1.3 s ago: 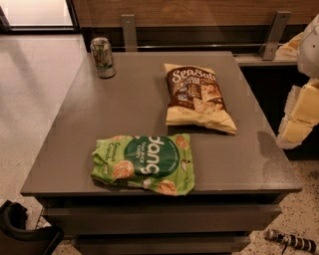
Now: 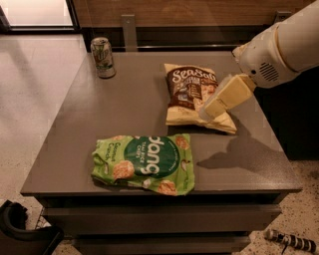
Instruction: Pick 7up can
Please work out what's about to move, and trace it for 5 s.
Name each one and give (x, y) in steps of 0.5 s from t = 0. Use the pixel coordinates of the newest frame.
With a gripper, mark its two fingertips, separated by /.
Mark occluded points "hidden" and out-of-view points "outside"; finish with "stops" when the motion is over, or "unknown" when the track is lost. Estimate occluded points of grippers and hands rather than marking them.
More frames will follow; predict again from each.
robot gripper: (203, 116)/(234, 53) (179, 94)/(219, 37) (168, 77)/(214, 22) (157, 68)/(205, 14) (133, 67)/(175, 20) (113, 66)/(151, 24) (104, 64)/(139, 25) (98, 61)/(132, 28) (93, 61)/(123, 33) (88, 63)/(114, 40) (87, 57)/(101, 47)

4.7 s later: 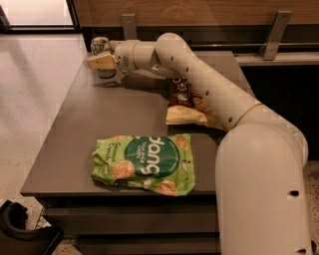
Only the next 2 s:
7up can: (103, 58) (99, 60) (97, 60) (94, 60) (89, 57)
robot gripper: (86, 63)/(111, 43) (86, 58)/(101, 48) (85, 58)/(99, 48) (82, 58)/(96, 48) (77, 56)/(91, 45)

